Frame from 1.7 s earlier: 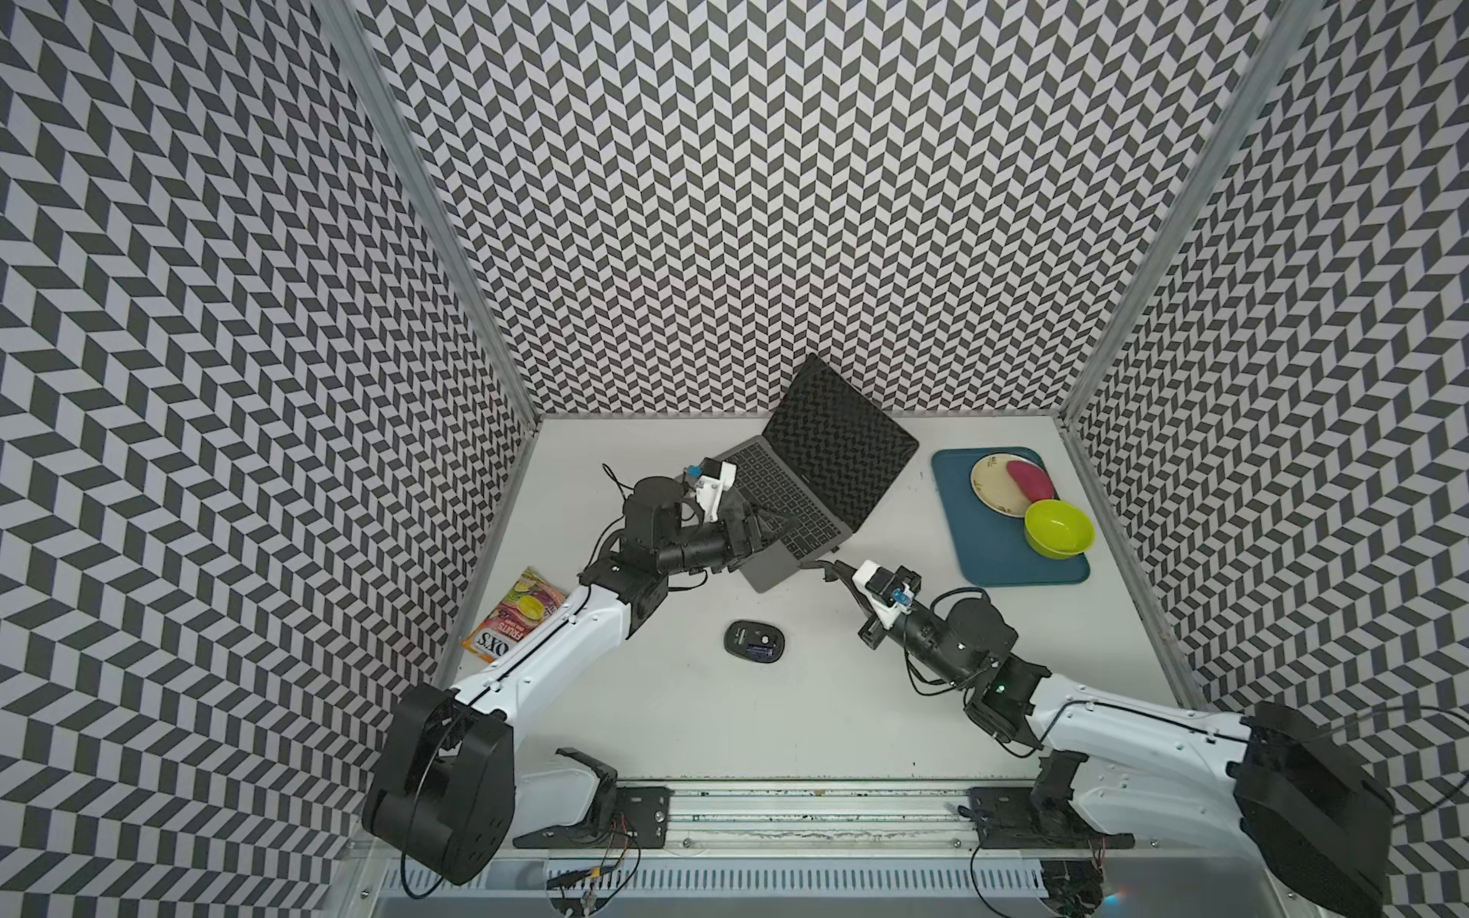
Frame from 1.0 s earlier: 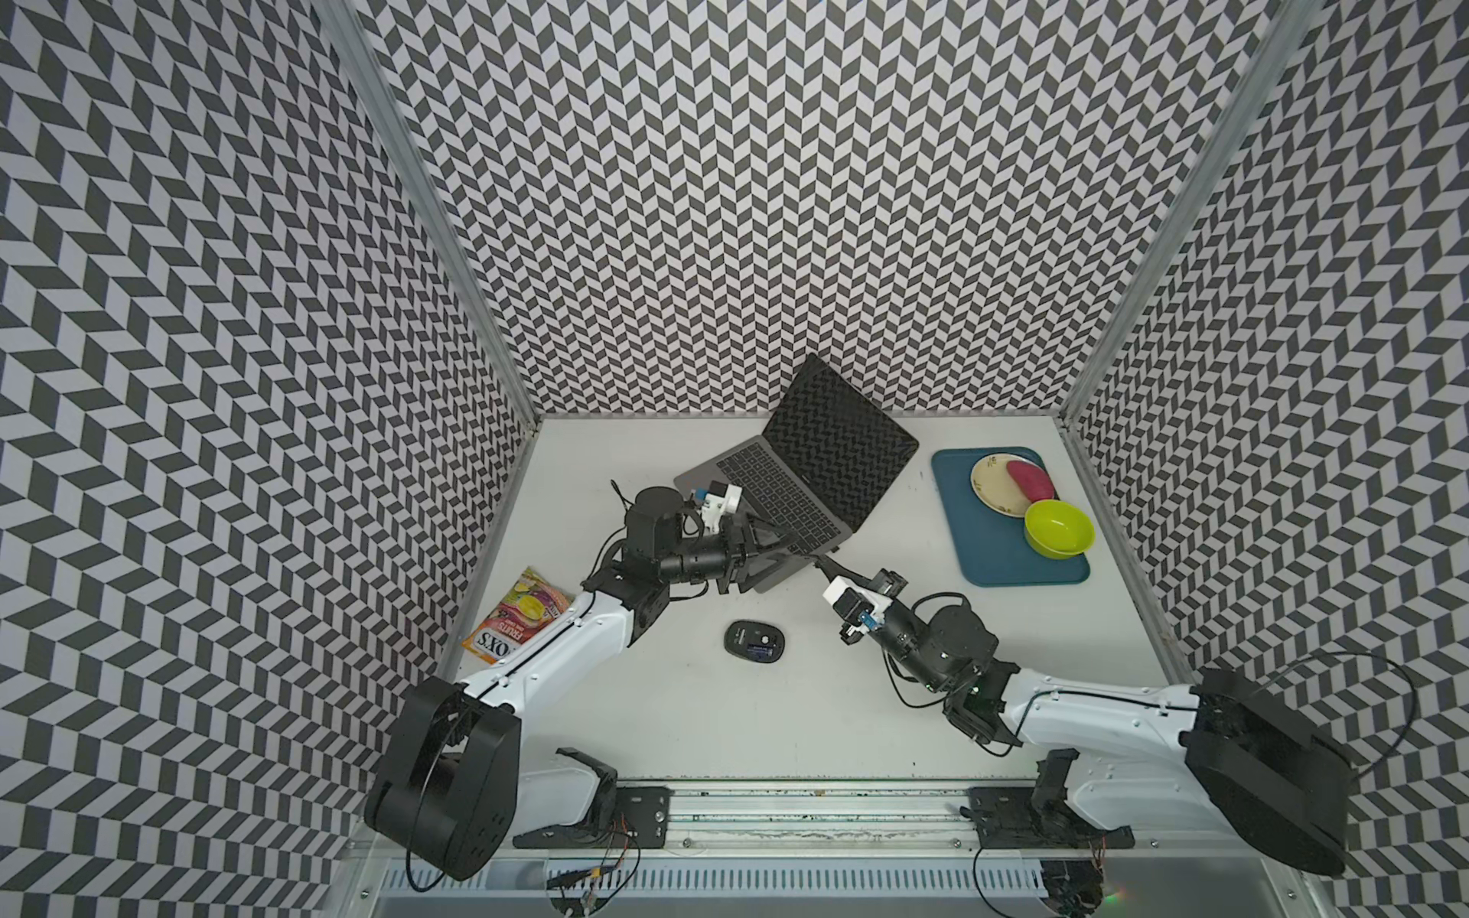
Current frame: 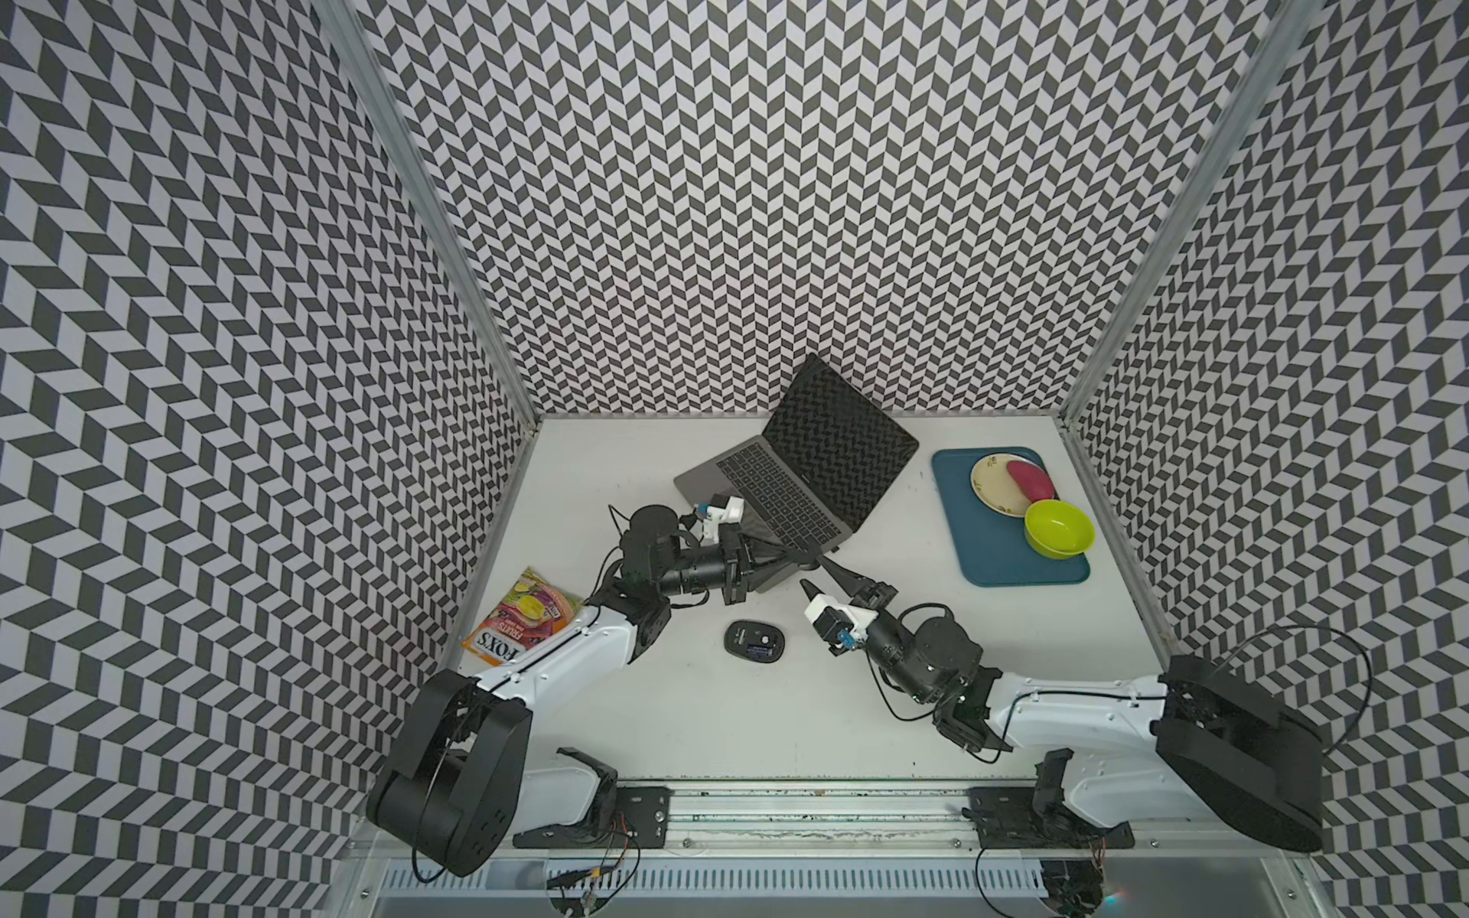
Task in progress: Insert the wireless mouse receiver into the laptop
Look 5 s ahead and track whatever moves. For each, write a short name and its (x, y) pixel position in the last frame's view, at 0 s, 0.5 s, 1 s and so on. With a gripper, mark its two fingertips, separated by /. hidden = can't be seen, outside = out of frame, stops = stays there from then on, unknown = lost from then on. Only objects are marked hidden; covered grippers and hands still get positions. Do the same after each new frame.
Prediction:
dark mouse battery cover: (801, 555) (804, 560) (807, 566) (820, 573) (859, 577) (858, 607) (832, 636) (808, 644) (798, 641) stops
robot's left gripper: (795, 554)/(795, 552) (783, 548)/(783, 548) (796, 567)/(797, 567) (792, 559)/(801, 572) (760, 591)/(784, 647) (740, 613)/(752, 666) (748, 629)/(757, 664) (758, 633)/(765, 668) stops
robot's right gripper: (802, 581)/(818, 560) (837, 537)/(861, 511) (815, 578)/(816, 566) (819, 570)/(819, 569) (869, 578)/(870, 578) (870, 596)/(871, 596) (847, 628)/(848, 628) (806, 637)/(807, 637) (794, 638)/(795, 639) stops

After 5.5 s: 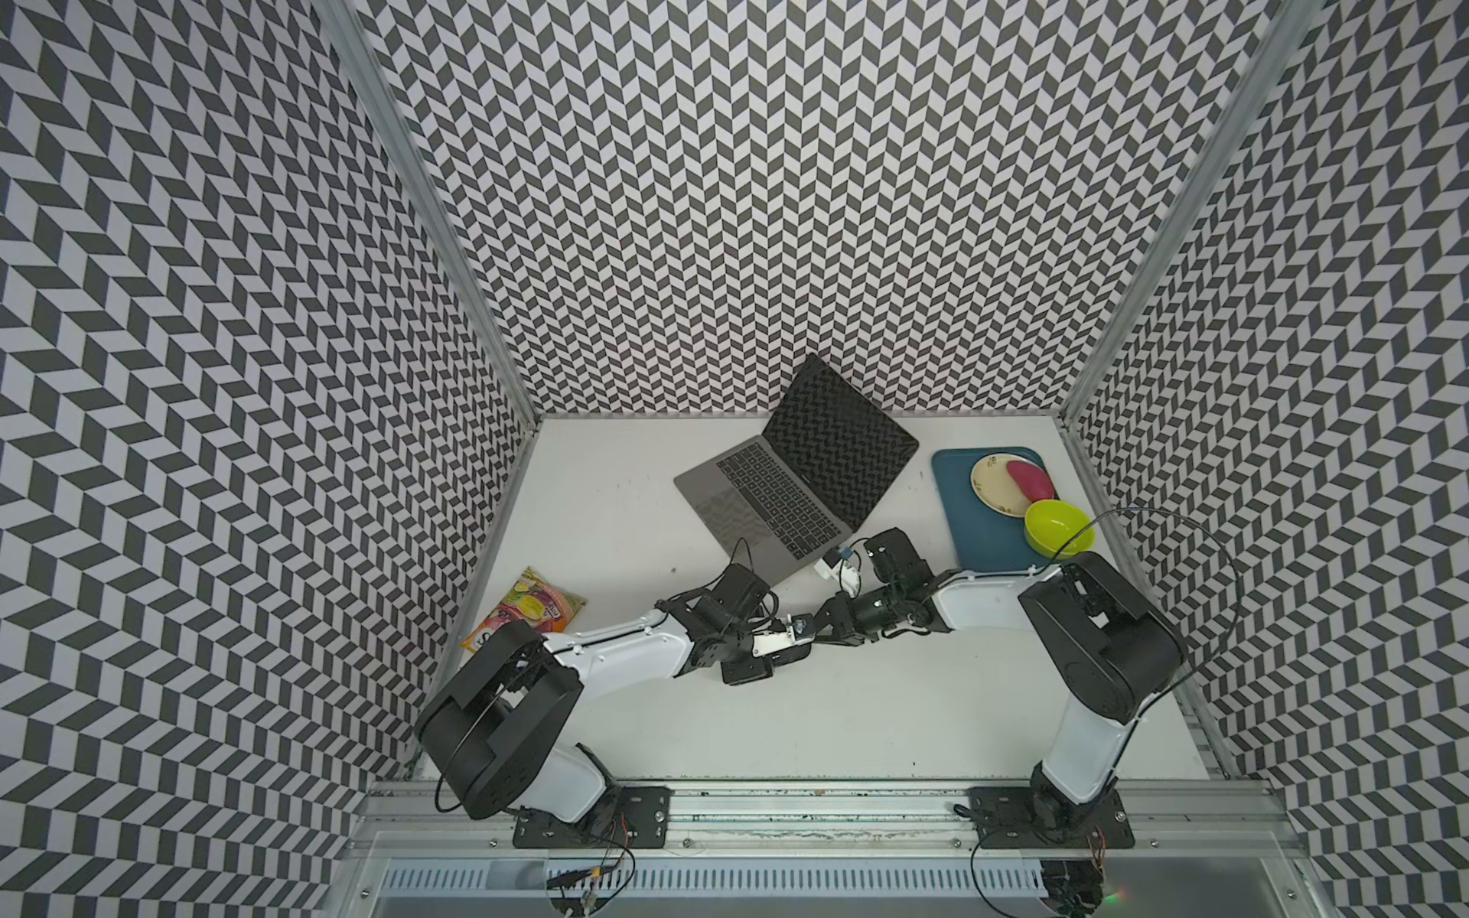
robot's right gripper: (801, 636)/(807, 638) (800, 634)/(806, 635) (798, 633)/(806, 634) (798, 629)/(813, 629) (797, 646)/(813, 644) (794, 648)/(809, 647) (796, 643)/(809, 642) (799, 639)/(818, 638) (823, 619)/(836, 619) (816, 639)/(824, 638) (812, 645)/(820, 644)

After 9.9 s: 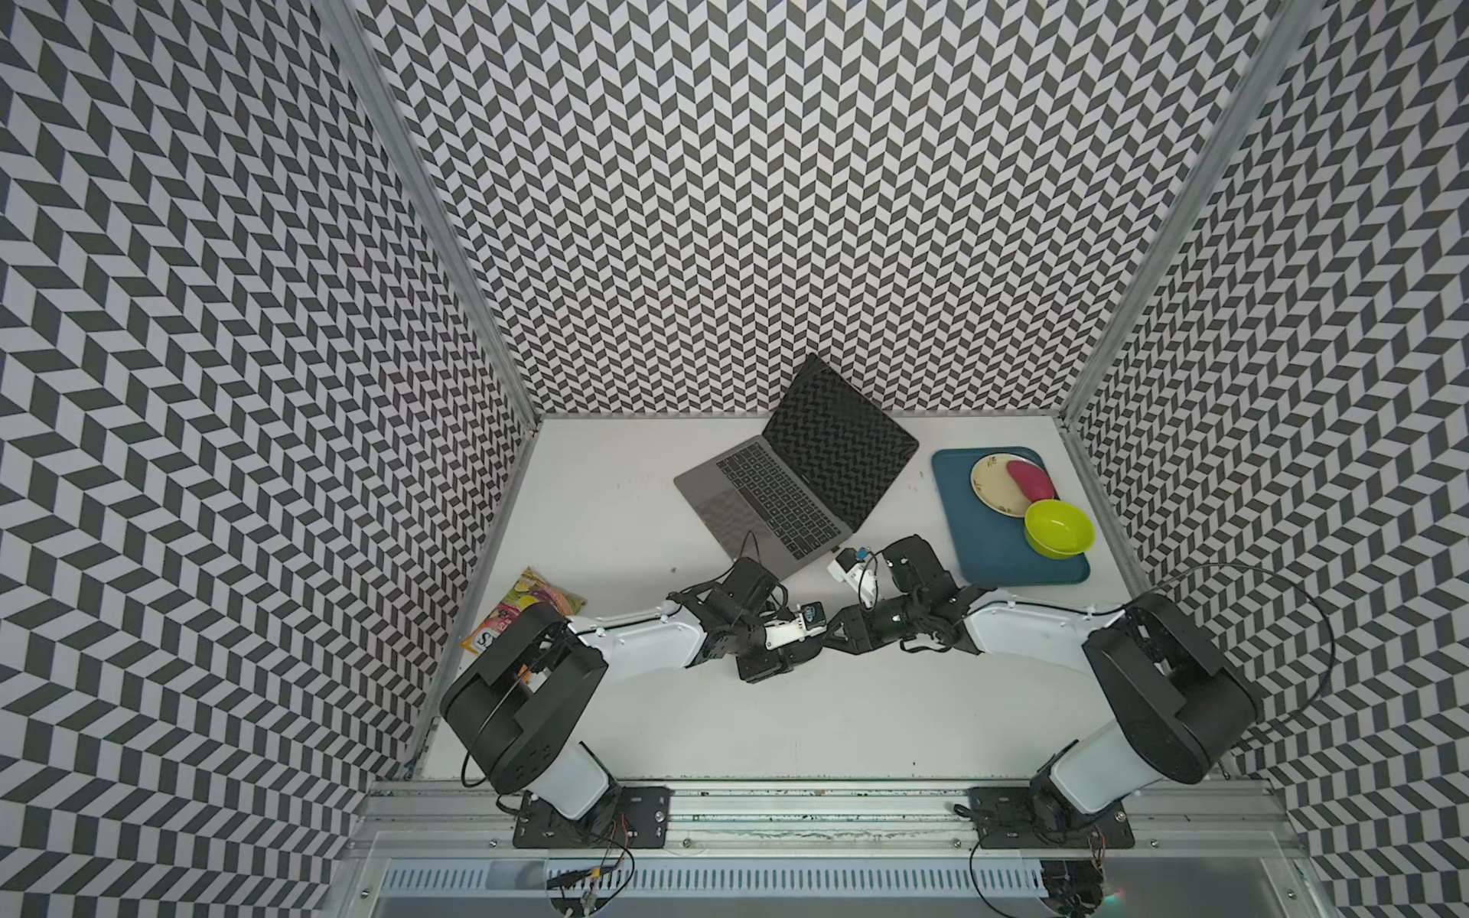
black wireless mouse: (794, 647) (794, 647) (794, 647) (794, 647) (794, 647) (794, 647) (794, 647) (794, 647) (794, 647) (803, 632) (815, 614)
dark mouse battery cover: (808, 645) (808, 645) (808, 645) (808, 645) (808, 645) (808, 645) (808, 645) (808, 645) (808, 645) (814, 627) (822, 605)
robot's left gripper: (781, 633)/(789, 668) (781, 633)/(789, 668) (779, 632)/(787, 666) (779, 632)/(788, 666) (781, 633)/(790, 667) (779, 635)/(788, 669) (779, 636)/(788, 670) (780, 636)/(788, 671) (780, 636)/(788, 670) (804, 561)/(817, 596) (833, 595)/(835, 634)
robot's right gripper: (815, 641)/(824, 638) (810, 641)/(819, 638) (807, 640)/(815, 637) (802, 642)/(810, 639) (821, 632)/(834, 627) (816, 643)/(831, 638) (814, 642)/(824, 639) (808, 644)/(817, 641) (806, 643)/(817, 639) (840, 598)/(856, 559) (836, 622)/(831, 568)

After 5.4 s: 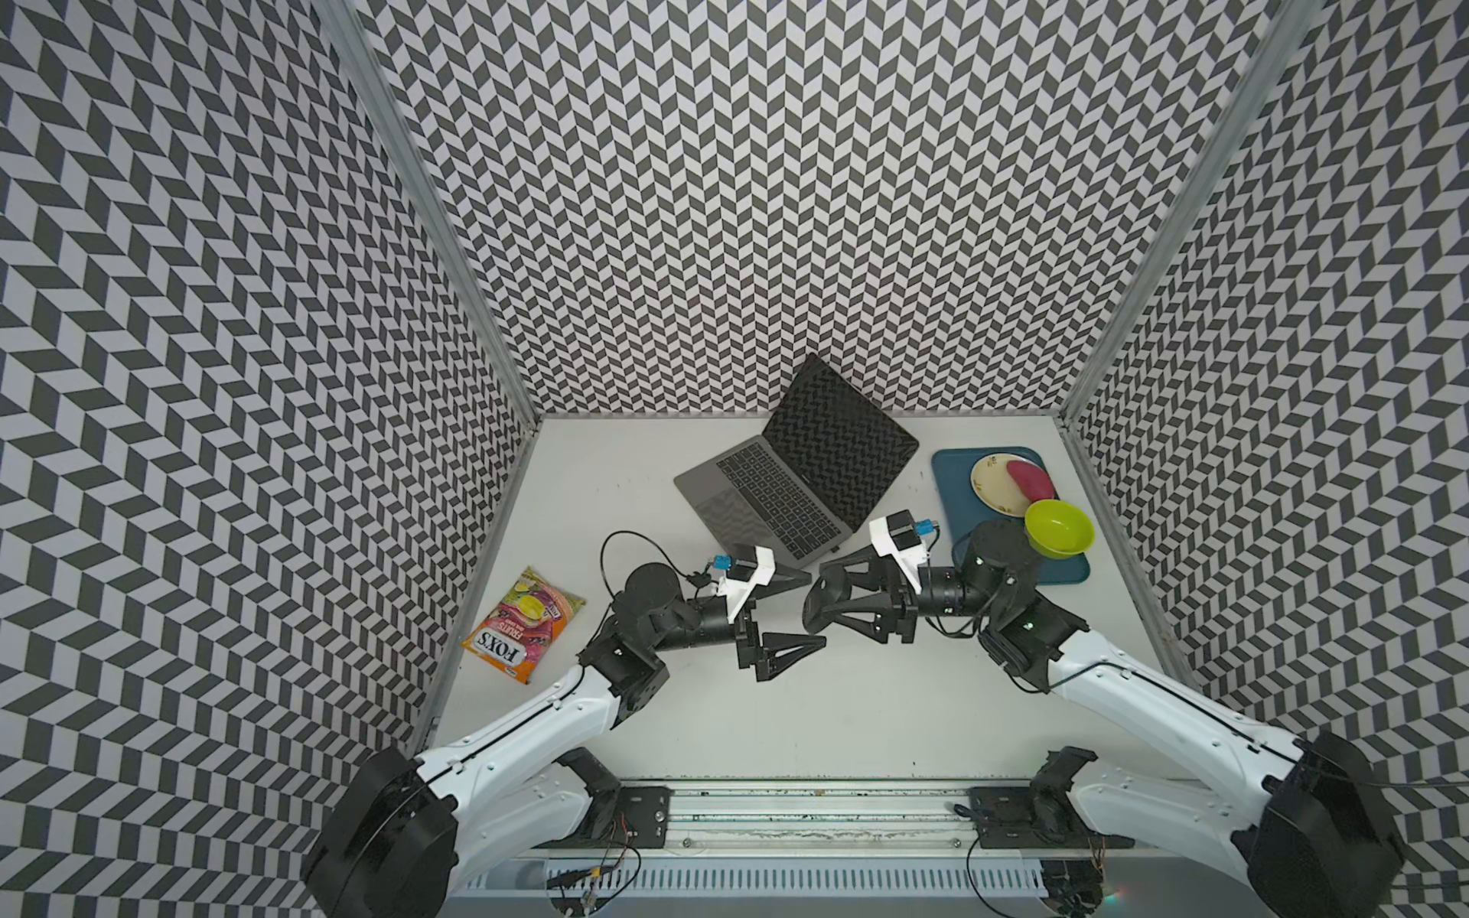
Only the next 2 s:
robot's left gripper: (809, 576)/(824, 635) (678, 525)/(729, 551) (613, 536)/(673, 533) (582, 550)/(641, 547) (589, 523)/(646, 522)
robot's right gripper: (823, 608)/(822, 572) (821, 583)/(839, 554) (804, 619)/(830, 569) (960, 514)/(1020, 520) (964, 543)/(1023, 545)

